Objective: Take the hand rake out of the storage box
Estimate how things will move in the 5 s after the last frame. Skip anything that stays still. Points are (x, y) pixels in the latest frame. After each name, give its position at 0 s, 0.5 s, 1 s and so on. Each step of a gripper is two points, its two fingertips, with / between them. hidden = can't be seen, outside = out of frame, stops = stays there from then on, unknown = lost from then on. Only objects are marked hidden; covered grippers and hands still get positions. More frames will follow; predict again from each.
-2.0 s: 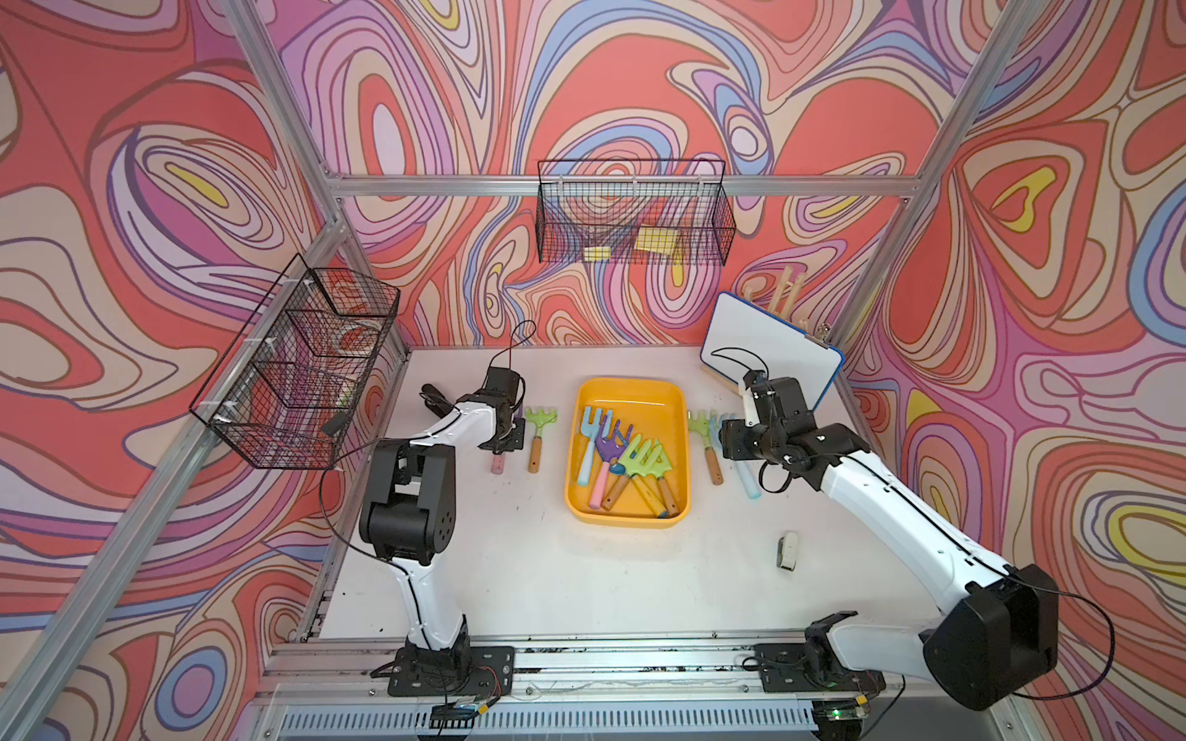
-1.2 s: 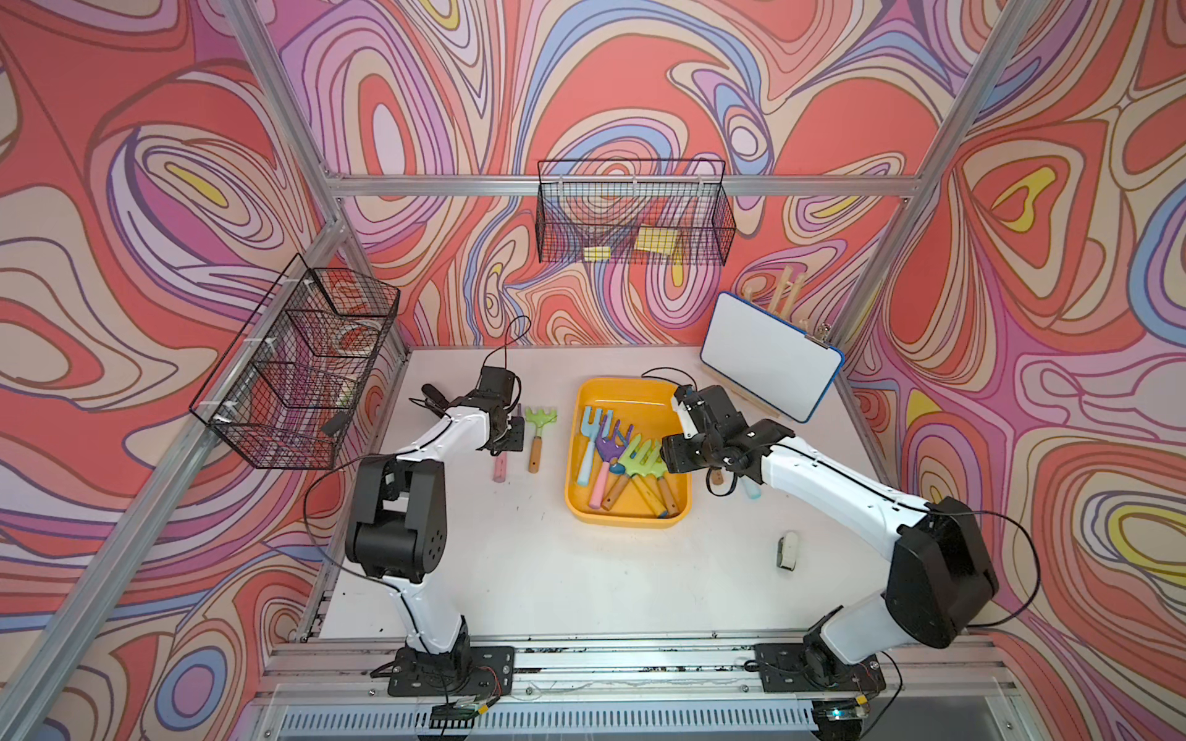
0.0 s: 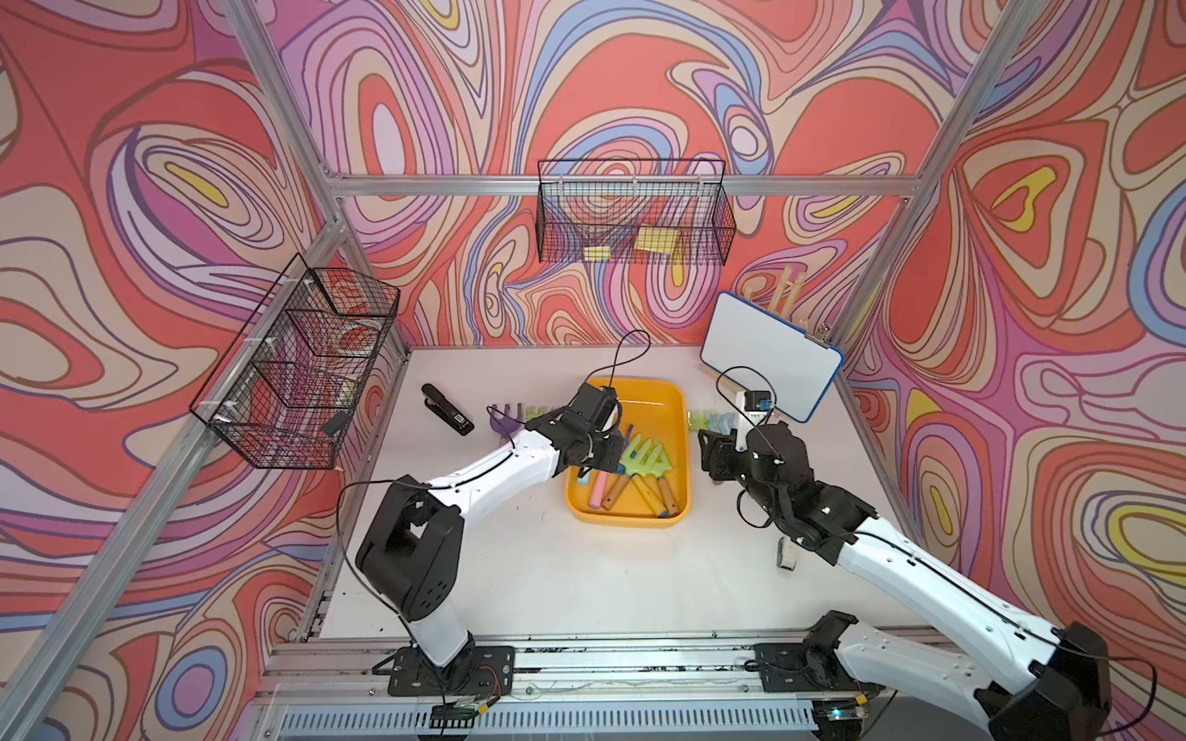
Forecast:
purple rake with pink handle: (606, 463) (606, 463) (606, 463) (604, 463) (602, 443) (561, 422) (514, 438) (488, 447) (480, 450) stops
robot's left gripper: (601, 451)/(620, 455) (603, 453)/(621, 459) (597, 468)/(614, 473) (601, 470)/(610, 473) (602, 449)/(610, 452) (560, 424)/(569, 426) (506, 445)/(515, 446) (478, 449)/(488, 449) (476, 458)/(485, 458) (470, 460)/(478, 459) (467, 456)/(486, 454)
robot's right gripper: (700, 432)/(731, 433) (727, 433)/(760, 435) (732, 433)/(764, 435) (734, 433)/(766, 435) (734, 433)/(766, 435) (732, 434)/(763, 436) (720, 437)/(749, 437) stops

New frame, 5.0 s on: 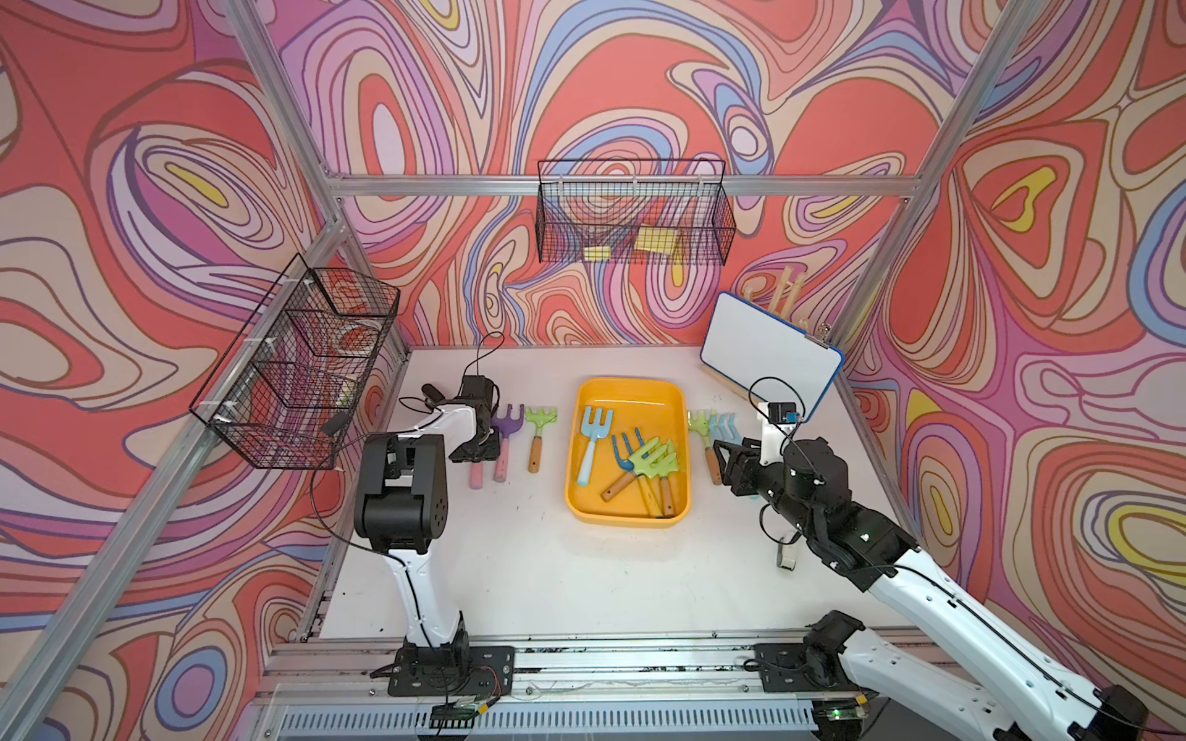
light blue hand fork: (591, 443) (591, 443) (591, 443) (591, 443) (591, 443) (587, 443) (589, 436) (604, 413) (644, 411) (687, 420) (696, 434)
robot's left gripper: (466, 455)/(486, 454) (462, 435)/(488, 432) (509, 435)/(531, 433) (521, 436)/(541, 432) (532, 442)/(552, 438) (535, 443)/(554, 440) (535, 443)/(554, 440) (533, 442)/(552, 439) (544, 433)/(564, 431) (554, 429)/(573, 427) (556, 423)/(575, 422)
robot's right gripper: (715, 443)/(743, 441) (695, 444)/(727, 442) (644, 437)/(672, 434) (591, 448)/(614, 446) (576, 460)/(597, 459) (575, 456)/(589, 456) (588, 453)/(597, 453) (595, 427)/(604, 426) (645, 423)/(656, 421) (698, 434)/(708, 433) (692, 447)/(702, 446)

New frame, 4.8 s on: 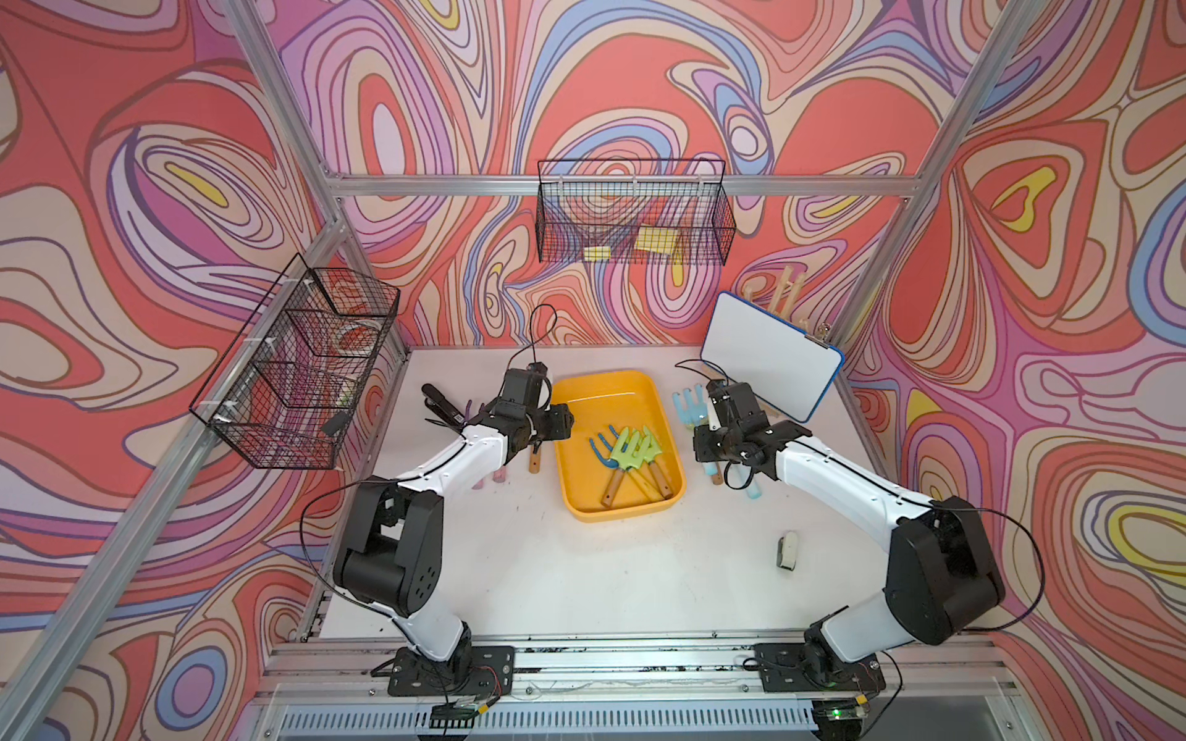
light blue hand fork: (699, 426) (692, 443) (687, 451) stops
robot's left gripper: (554, 421)/(574, 420) (556, 424)/(575, 422) (556, 424)/(575, 422) (555, 425)/(575, 424) (551, 427)/(571, 426) (553, 434)/(573, 435) (572, 450)/(597, 458) (580, 470)/(600, 478) (585, 469)/(604, 478) (587, 479)/(604, 487) (591, 481)/(599, 485)
robot's right gripper: (696, 441)/(706, 441) (689, 454)/(699, 454) (681, 464)/(690, 464) (677, 467)/(690, 467) (672, 466)/(692, 465) (668, 468)/(690, 466) (692, 449)/(716, 447) stops

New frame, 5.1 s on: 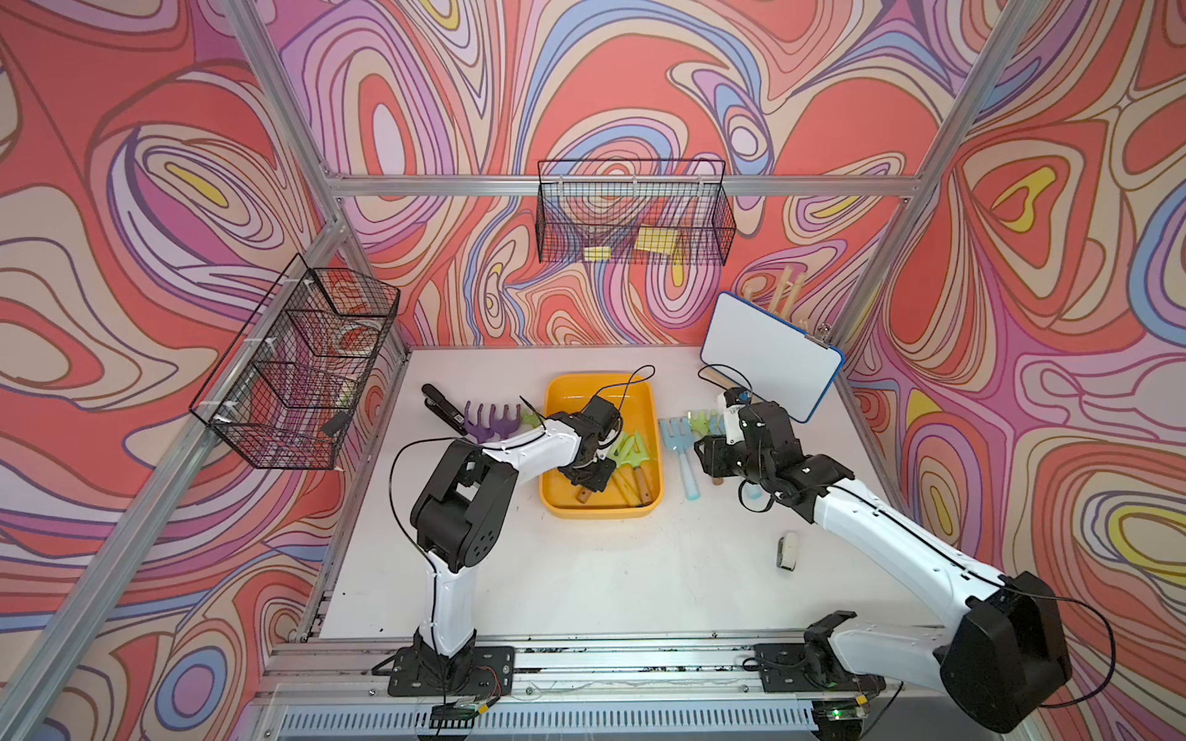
green rake with wooden handle: (604, 465) (596, 446) (560, 445) (520, 477) (507, 511) (500, 532) (502, 543) stops
robot's left gripper: (591, 480)/(599, 484) (587, 458)/(596, 462) (552, 457)/(563, 460) (511, 491)/(523, 492) (494, 532)/(506, 531) (491, 548)/(502, 546) (495, 555)/(506, 553) (497, 555)/(509, 553) (494, 527)/(522, 522) (513, 484)/(536, 481) (519, 474)/(541, 473)
robot's right gripper: (695, 446)/(717, 444) (695, 446)/(716, 444) (691, 446)/(712, 444) (684, 450)/(703, 447) (683, 451)/(702, 448) (684, 451)/(702, 448) (684, 451)/(702, 448) (685, 451)/(703, 448) (680, 454)/(699, 452) (635, 447)/(659, 441) (611, 468)/(630, 460)

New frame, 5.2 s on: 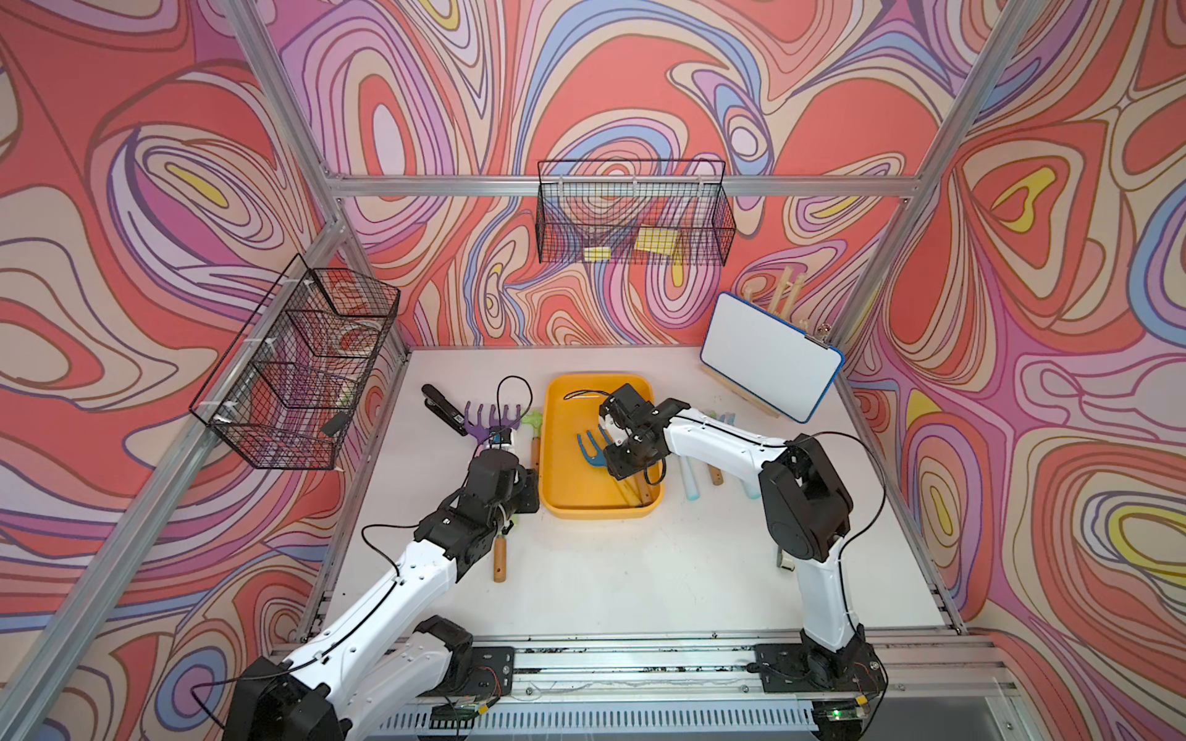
blue rake with yellow handle: (608, 463) (608, 463) (606, 462) (608, 449) (629, 432) (668, 449) (694, 484) (701, 505) (708, 526) stops
robot's right gripper: (610, 472)/(626, 464) (612, 485)/(626, 478) (614, 481)/(622, 476) (606, 460)/(615, 456) (628, 442)/(637, 438) (671, 465)/(681, 462) (699, 499)/(710, 498) (706, 528)/(717, 527) (707, 538)/(717, 538) (701, 540)/(712, 540) (689, 532)/(720, 531)

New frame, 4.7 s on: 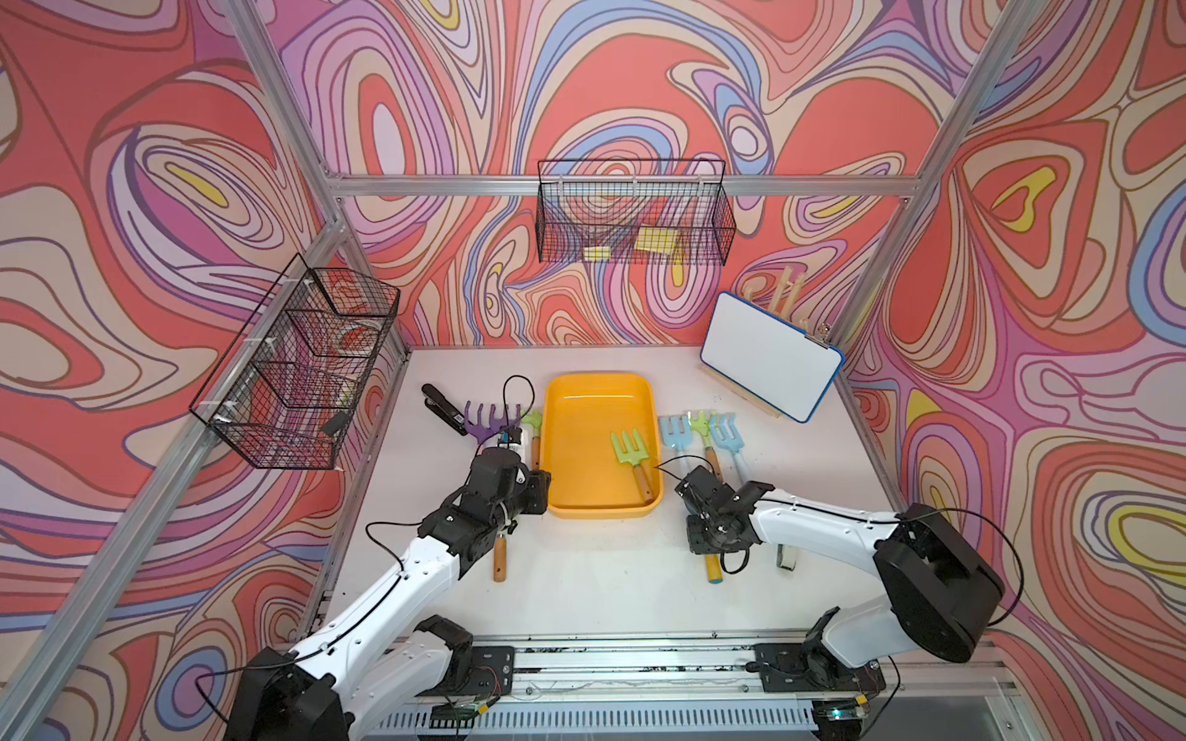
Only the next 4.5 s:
robot's left gripper: (530, 477)/(549, 476) (532, 478)/(551, 478) (552, 461)/(575, 461) (594, 452)/(620, 453) (613, 455)/(637, 454) (622, 464)/(644, 463) (621, 474)/(642, 473) (628, 478)/(648, 478) stops
robot's right gripper: (697, 541)/(714, 540) (686, 518)/(725, 518) (698, 500)/(739, 498) (718, 479)/(758, 479) stops

